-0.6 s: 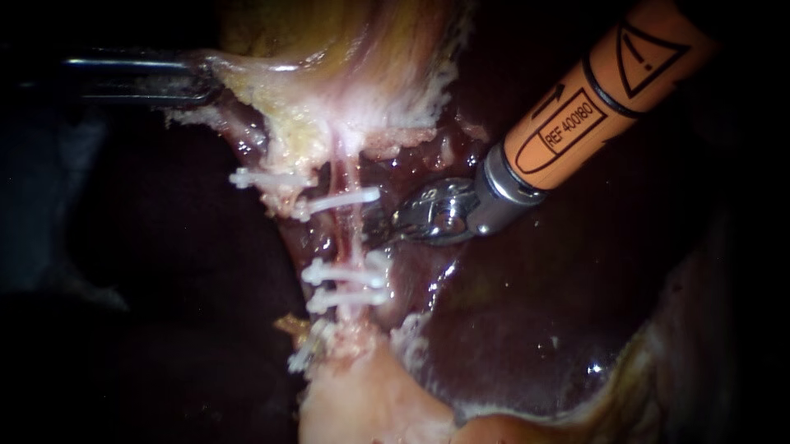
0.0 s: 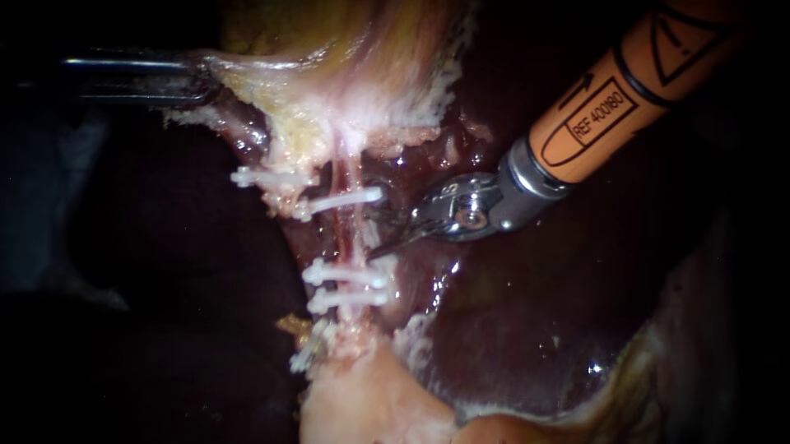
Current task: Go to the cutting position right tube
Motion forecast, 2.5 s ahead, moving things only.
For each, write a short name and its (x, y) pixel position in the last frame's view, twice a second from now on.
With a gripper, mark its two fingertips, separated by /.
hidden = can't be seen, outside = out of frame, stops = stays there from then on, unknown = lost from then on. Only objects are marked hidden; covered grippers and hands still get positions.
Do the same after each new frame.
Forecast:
pink tube with white clips: (349, 241) (349, 241) (349, 241) (348, 241) (344, 244) (336, 252)
right gripper: (368, 257)/(358, 218) (348, 266)/(340, 222) (328, 275)/(322, 225) (307, 282)/(302, 228) (278, 277)/(276, 226) (261, 287)/(254, 234)

